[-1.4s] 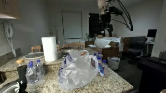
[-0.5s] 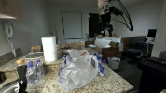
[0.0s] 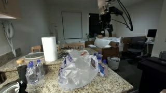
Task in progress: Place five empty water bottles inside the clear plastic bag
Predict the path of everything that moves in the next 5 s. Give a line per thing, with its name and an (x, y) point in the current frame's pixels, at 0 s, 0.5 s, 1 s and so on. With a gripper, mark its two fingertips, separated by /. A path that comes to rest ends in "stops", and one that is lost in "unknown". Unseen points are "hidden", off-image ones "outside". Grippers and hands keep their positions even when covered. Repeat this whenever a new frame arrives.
empty water bottle with blue cap: (99, 65) (99, 65) (99, 65) (99, 65) (99, 65) (99, 65) (100, 65) (100, 65) (100, 62) (97, 55) (85, 52)
gripper: (111, 37)/(104, 37) (107, 41)/(101, 41) (105, 46)/(99, 47) (103, 47)/(97, 47) (103, 53)/(96, 52) (103, 56)/(96, 57) (103, 59)/(98, 60) (101, 59)/(99, 60) (101, 59)/(99, 59) (102, 46)/(99, 46) (90, 39)/(87, 39)

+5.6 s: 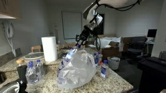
empty water bottle with blue cap: (72, 53) (68, 62) (70, 72) (72, 74) stops
gripper: (79, 48)/(76, 46) (77, 52)/(72, 49) (79, 47)/(72, 41) (92, 37)/(85, 32) (100, 39)/(93, 37) (99, 45)/(93, 44) (99, 49)/(92, 48) (97, 51)/(90, 50) (98, 54)/(92, 54) (97, 56)/(94, 57) (96, 56)/(94, 56)

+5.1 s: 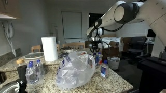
empty water bottle with blue cap: (95, 60) (95, 60) (95, 60) (95, 58) (92, 49) (85, 46) (78, 53) (71, 67) (71, 78) (73, 77) (73, 77)
gripper: (96, 55)/(94, 55) (98, 54)/(93, 54) (96, 55)/(94, 55) (96, 53)/(94, 53) (95, 43)/(92, 43) (90, 37)/(87, 36) (83, 47)/(80, 46) (78, 57)/(74, 56) (77, 58)/(70, 55) (81, 47)/(74, 43) (92, 43)/(85, 39)

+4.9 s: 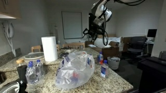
empty water bottle with blue cap: (91, 61) (91, 61) (91, 61) (91, 61) (91, 61) (91, 60) (91, 59) (92, 56) (93, 47) (88, 48) (79, 57)
gripper: (90, 43)/(83, 39) (99, 43)/(92, 41) (98, 49)/(91, 48) (93, 51)/(86, 51) (94, 54)/(87, 55) (93, 57)/(89, 57) (92, 57)/(90, 57) (94, 52)/(91, 52) (98, 42)/(96, 41) (93, 44)/(91, 42) (83, 54)/(80, 51)

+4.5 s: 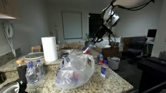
empty water bottle with blue cap: (89, 47) (80, 56) (71, 65) (67, 71) (67, 72) stops
gripper: (94, 44)/(92, 42) (83, 53)/(80, 51) (77, 61)/(74, 59) (76, 62)/(72, 58) (83, 54)/(76, 49) (93, 44)/(86, 40) (100, 42)/(93, 41) (102, 44)/(96, 44) (102, 50)/(96, 50) (102, 53)/(96, 53) (104, 53)/(99, 53)

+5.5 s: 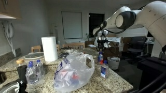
empty water bottle with blue cap: (67, 72) (67, 72) (66, 72) (66, 72) (65, 72) (66, 74) (66, 76) (66, 76) stops
empty water bottle with blue cap: (100, 58) (100, 58) (92, 57) (83, 57) (74, 60) (77, 62) (75, 71) (77, 75) (79, 76) stops
gripper: (102, 54)/(100, 55) (102, 54)/(100, 54) (100, 46)/(98, 45) (92, 47)/(90, 45) (80, 54)/(77, 52) (84, 55)/(81, 53) (80, 65)/(76, 63) (80, 61)/(74, 57) (84, 54)/(77, 49) (96, 52)/(88, 48) (108, 56)/(100, 55)

